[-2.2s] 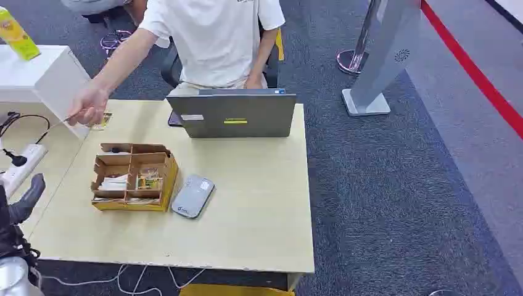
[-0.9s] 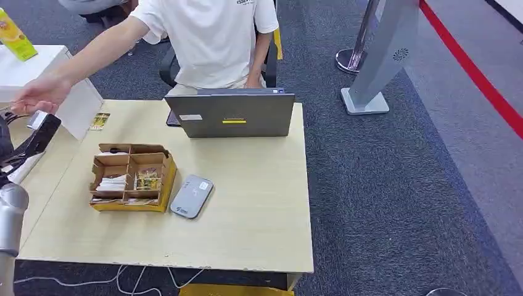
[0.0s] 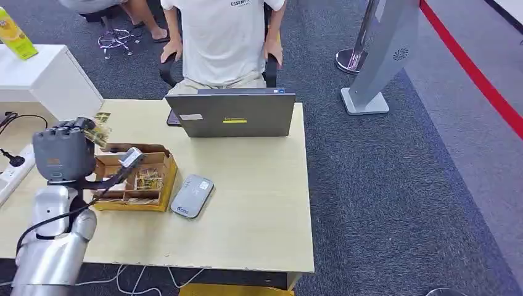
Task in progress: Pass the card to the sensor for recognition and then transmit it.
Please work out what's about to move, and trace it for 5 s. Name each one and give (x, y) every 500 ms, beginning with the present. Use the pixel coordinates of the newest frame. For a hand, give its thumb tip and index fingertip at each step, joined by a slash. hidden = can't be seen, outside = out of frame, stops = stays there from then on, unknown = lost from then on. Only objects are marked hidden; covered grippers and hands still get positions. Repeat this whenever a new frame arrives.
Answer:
yellow printed card: (97, 133) (127, 150) (158, 168) (188, 185) (188, 189) (177, 161) (148, 120) (94, 71) (108, 72) hidden (135, 120)
robot hand: (92, 133)/(90, 123) (122, 148)/(121, 135) (153, 163)/(153, 148) (183, 177)/(184, 160) (182, 183)/(183, 168) (173, 161)/(175, 147) (141, 121)/(142, 106) (86, 73)/(80, 50) (98, 89)/(80, 36) (120, 126)/(101, 75) (134, 174)/(127, 127)
human hand on the left: (177, 59)/(163, 62) (177, 59)/(162, 62) (177, 59)/(162, 63) (177, 60)/(162, 63) (177, 61)/(162, 65) (177, 62)/(162, 67) (125, 76)/(137, 99) (93, 69)/(95, 100) (122, 85)/(102, 89) (142, 117)/(136, 125) (150, 107)/(145, 117)

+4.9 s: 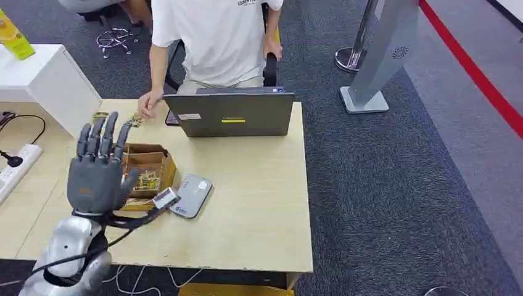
yellow printed card: (141, 200) (141, 200) (141, 200) (141, 200) (141, 199) (141, 199) (142, 197) (143, 191) (139, 179) (133, 164) (81, 90)
robot hand: (135, 170)/(127, 123) (131, 189)/(126, 142) (127, 207)/(124, 160) (124, 221)/(123, 176) (127, 214)/(126, 179) (131, 206)/(128, 183) (133, 200)/(130, 186) (134, 195)/(131, 183) (128, 184)/(126, 174) (119, 171)/(117, 161) (74, 96)/(69, 85)
human hand on the left: (150, 107)/(144, 117) (152, 106)/(151, 115) (155, 104)/(158, 114) (158, 103)/(164, 113) (158, 102)/(162, 113) (158, 101)/(161, 112) (157, 101)/(161, 111) (155, 102)/(165, 109) (151, 107)/(154, 117) (145, 115)/(137, 128) (81, 95)/(84, 101)

